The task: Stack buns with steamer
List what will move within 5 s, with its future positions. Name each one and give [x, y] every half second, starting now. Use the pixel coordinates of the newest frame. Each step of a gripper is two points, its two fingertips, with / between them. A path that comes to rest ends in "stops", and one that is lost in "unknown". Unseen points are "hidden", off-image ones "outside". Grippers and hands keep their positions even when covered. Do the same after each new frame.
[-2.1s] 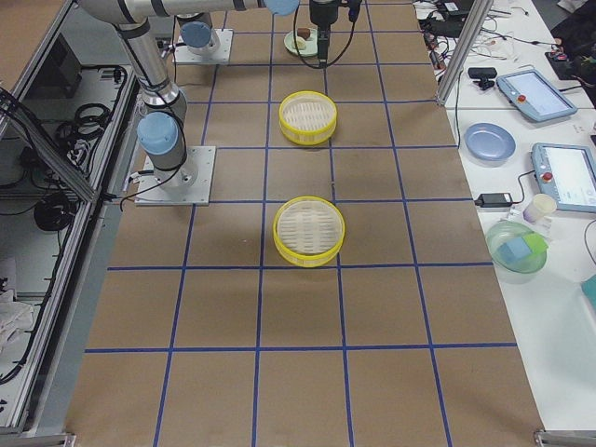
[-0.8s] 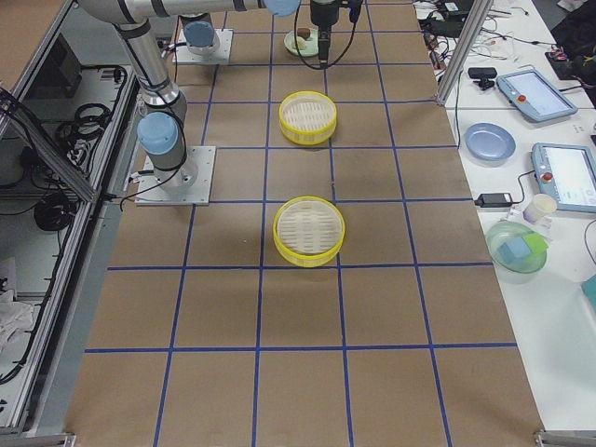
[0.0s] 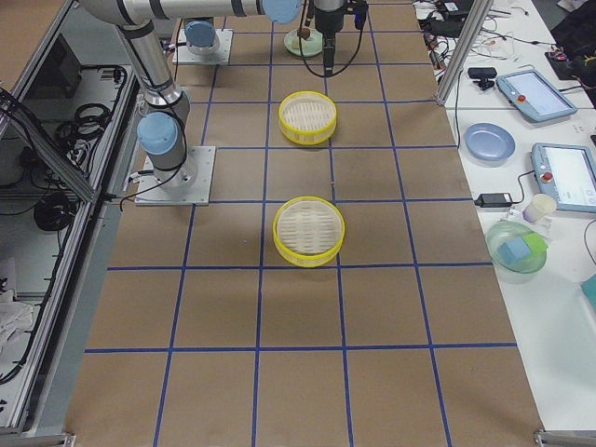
yellow steamer basket: [308, 231] [308, 231] [308, 231] [308, 231] [308, 231] [309, 226] [310, 213] [313, 180] [316, 146] [317, 128] [316, 121]
white bun: [301, 43] [301, 43] [301, 43] [301, 43] [304, 41] [314, 39] [329, 37] hidden hidden hidden hidden
left gripper: [305, 25]/[308, 22] [303, 32]/[306, 29] [301, 40]/[304, 35] [301, 45]/[303, 40] [305, 42]/[307, 37] [316, 40]/[317, 35] [330, 40]/[331, 36] [323, 61]/[324, 57] [317, 82]/[317, 77] [315, 86]/[316, 82] [318, 79]/[319, 75]
right gripper: [328, 76]/[328, 72] [339, 131]/[337, 127] [350, 187]/[347, 182] [357, 234]/[353, 230] [347, 251]/[342, 246] [340, 254]/[336, 249] [338, 241]/[334, 236] [337, 205]/[334, 201] [336, 170]/[334, 165] [333, 150]/[332, 146] [330, 142]/[329, 137]

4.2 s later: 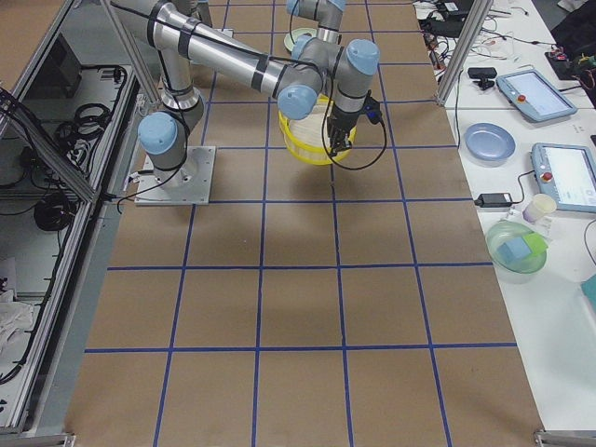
yellow steamer basket: [318, 132] [317, 125] [316, 118] [314, 110] [311, 104] [310, 106] [310, 108] [309, 108] stops
left gripper: [314, 90]/[315, 86] [317, 83]/[317, 79] [319, 76]/[320, 72] [321, 65]/[322, 60] [322, 35]/[323, 31] [316, 35]/[317, 30] [310, 36]/[312, 32] [306, 41]/[308, 36] [313, 35]/[315, 30] [320, 29]/[321, 24] [325, 28]/[326, 23]
right gripper: [335, 156]/[333, 151] [332, 147]/[330, 142] [329, 138]/[327, 134] [325, 130]/[324, 125] [318, 121]/[318, 117] [318, 124]/[317, 119] [317, 126]/[316, 121] [317, 127]/[316, 122] [315, 127]/[314, 122] [313, 127]/[313, 122] [313, 123]/[313, 117]

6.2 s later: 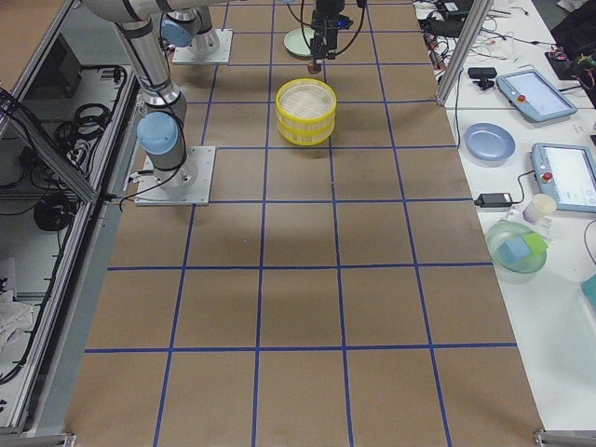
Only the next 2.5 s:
brown bun: [314, 68] [307, 82] [306, 85] stops
left gripper: [315, 70]/[316, 64] [309, 83]/[309, 78] [318, 69]/[318, 64] [329, 51]/[330, 46] [336, 39]/[337, 34] outside

